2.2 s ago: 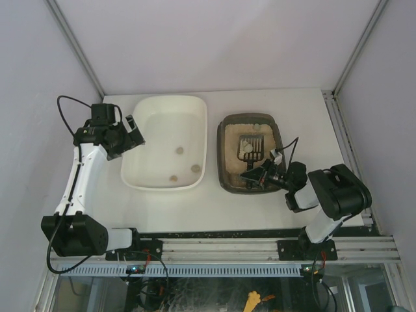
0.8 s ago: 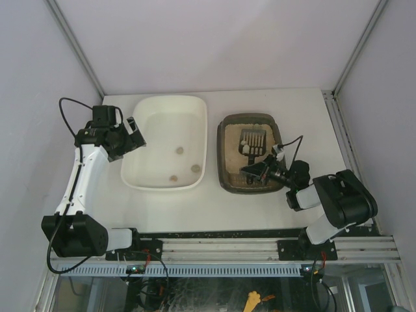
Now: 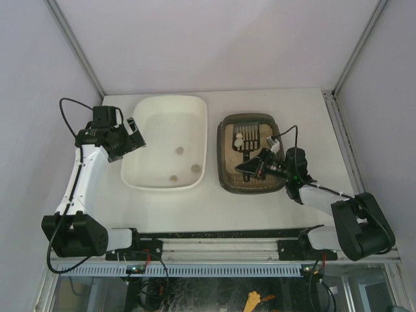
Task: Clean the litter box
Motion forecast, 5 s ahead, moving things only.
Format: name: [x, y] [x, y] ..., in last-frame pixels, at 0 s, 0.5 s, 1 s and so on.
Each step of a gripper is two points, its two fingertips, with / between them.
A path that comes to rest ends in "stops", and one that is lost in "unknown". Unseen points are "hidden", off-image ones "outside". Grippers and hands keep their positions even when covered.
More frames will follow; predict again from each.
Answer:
black slotted litter scoop: [246, 143] [214, 137] [186, 144] [184, 148] [211, 147] [238, 146] [258, 144] [256, 139] [255, 138] [257, 143] [255, 145]
litter clump: [239, 142] [207, 138] [185, 146] hidden hidden hidden [194, 179] stops
litter clump: [239, 136] [205, 131] [182, 139] hidden hidden hidden [179, 166] stops
robot's left gripper: [123, 156]/[143, 145] [110, 157]/[131, 144] [97, 168]/[112, 151] [98, 167]/[115, 150] [106, 167]/[125, 153] [117, 165]/[135, 152] [122, 169]/[140, 157] [123, 168]/[140, 155] [122, 169]/[140, 156] stops
robot's right gripper: [235, 168]/[235, 168] [206, 168]/[207, 168] [190, 170]/[191, 169] [202, 164]/[203, 163] [228, 156]/[230, 155] [255, 168]/[258, 168] [261, 167]/[263, 167] [264, 163]/[266, 163] [252, 159]/[253, 159] [251, 166]/[252, 166] [247, 168]/[249, 168]

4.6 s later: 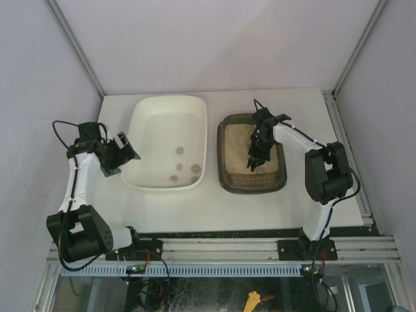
black slotted litter scoop: [257, 144] [254, 146] [251, 146] [248, 144] [250, 147] [254, 149] [258, 149] [251, 148] [242, 149] [223, 144] [190, 136]
litter clump: hidden hidden hidden hidden hidden hidden [250, 149] [246, 150] [237, 151] hidden hidden
robot's left gripper: [121, 170]/[139, 158] [120, 171]/[138, 159] [119, 171]/[137, 159] [119, 172]/[137, 160] [117, 173]/[136, 161] [103, 170]/[125, 160] [105, 165]/[127, 155] [105, 165]/[127, 155] [105, 165]/[127, 155] [101, 163]/[123, 152] [97, 162]/[116, 147]
robot's right gripper: [249, 168]/[251, 168] [247, 169]/[249, 169] [242, 170]/[243, 171] [239, 168]/[241, 169] [242, 173]/[243, 174] [241, 169]/[241, 169] [240, 174]/[240, 175] [241, 170]/[241, 171] [238, 169]/[239, 170] [211, 166]/[212, 166] [190, 162]/[191, 161]

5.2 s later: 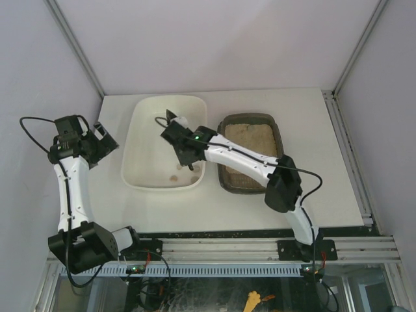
black slotted litter scoop: [178, 134] [175, 139] [229, 139] [253, 143] [254, 142] [251, 138] [249, 135] [245, 134] [244, 135] [244, 138] [247, 140]
litter clump: [249, 127] [249, 127] hidden hidden hidden hidden hidden hidden hidden hidden [238, 133]
robot's left gripper: [98, 162]/[117, 147] [100, 160]/[118, 144] [108, 159]/[126, 144] [126, 157]/[145, 145] stops
robot's right gripper: [187, 161]/[189, 160] [199, 157]/[201, 156] [226, 160]/[228, 159] [245, 170]/[247, 170] [245, 166]/[247, 166] [244, 160]/[246, 161] [238, 156]/[239, 157] [231, 154]/[233, 154] [231, 157]/[232, 158] [231, 162]/[232, 163] [236, 165]/[237, 166]

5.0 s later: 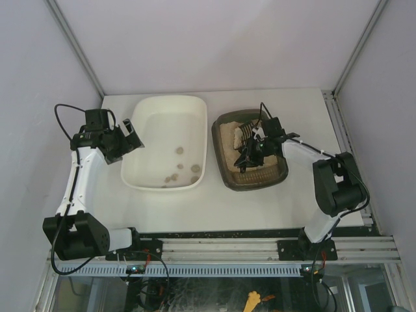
black slotted litter scoop: [247, 140] [255, 150] [254, 147] [257, 146] [252, 146] [251, 142] [247, 139] [235, 130] [204, 129] [179, 143] [180, 150]
litter clump: [238, 133] [248, 142] [247, 137] [251, 138] [245, 142] [244, 138] [241, 136] [228, 130] [199, 134] hidden hidden
robot's left gripper: [123, 157]/[143, 146] [124, 158]/[144, 147] [115, 157]/[139, 149] [107, 148]/[132, 147] [108, 149]/[133, 149] [110, 150]/[136, 151] [111, 151]/[136, 153] [111, 150]/[136, 151] [98, 139]/[124, 137] [102, 144]/[126, 140] [102, 144]/[126, 139]
robot's right gripper: [236, 165]/[237, 166] [242, 173]/[242, 174] [241, 172]/[241, 172] [245, 169]/[245, 169] [240, 168]/[240, 169] [239, 165]/[239, 166] [238, 157]/[238, 158] [229, 154]/[229, 155] [194, 152]/[195, 152] [185, 171]/[187, 170] [199, 169]/[201, 168]

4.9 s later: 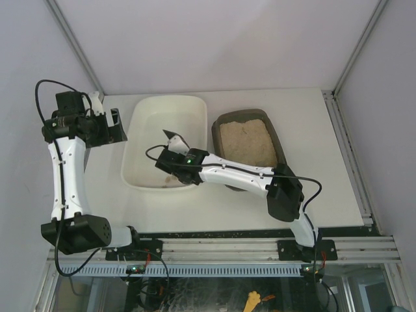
black slotted litter scoop: [176, 151] [207, 137] [267, 119] [290, 127] [311, 136] [314, 136] [316, 137] [317, 141] [319, 146] [323, 155] [322, 163]
dark litter box with sand: [250, 150] [250, 150] [250, 150] [250, 150] [250, 150] [250, 150] [246, 153] [247, 159] [248, 178] [248, 195] [251, 190]
robot's left gripper: [102, 143]/[126, 138] [114, 139]/[138, 139] [191, 144]/[199, 167] [228, 155]/[229, 178] [227, 151]/[240, 169] [220, 150]/[240, 153] [216, 154]/[222, 154] [222, 143]/[224, 144] [247, 152]/[247, 154] [267, 169]/[266, 171] [276, 161]/[271, 169]
robot's right gripper: [199, 171]/[201, 169] [213, 162]/[214, 162] [253, 149]/[255, 149] [284, 152]/[285, 153] [288, 162]/[289, 163] [290, 162]/[291, 162] [291, 161]/[292, 162] [291, 165]/[292, 166] [292, 170]/[293, 171] [292, 178]/[293, 179] [290, 186]/[292, 187]

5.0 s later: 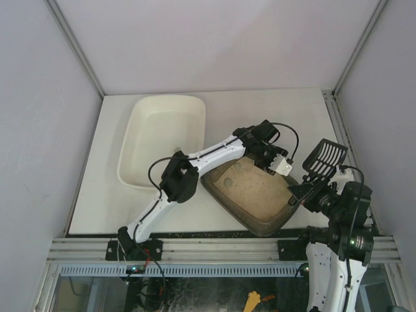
black slotted litter scoop: [322, 163] [319, 172] [281, 150] [261, 153] [253, 172] [251, 166] [269, 135] [279, 123] [281, 129] [282, 143] [270, 153]
robot's left gripper: [278, 158]/[271, 169] [264, 124]/[263, 150] [196, 106]/[219, 116] [155, 106]/[180, 107] [163, 125]/[185, 123] [181, 138]/[199, 130] [197, 174]/[217, 171] [195, 193]/[215, 187] [208, 182]/[229, 173] [208, 155]/[228, 147] [204, 145]/[222, 136]
robot's right gripper: [290, 187]/[292, 188] [288, 196]/[289, 198] [280, 189]/[282, 189] [283, 170]/[284, 169] [281, 197]/[282, 196] [271, 189]/[272, 187] [288, 160]/[290, 159] [287, 155]/[290, 154] [284, 163]/[286, 162] [287, 176]/[289, 176] [271, 184]/[272, 184]

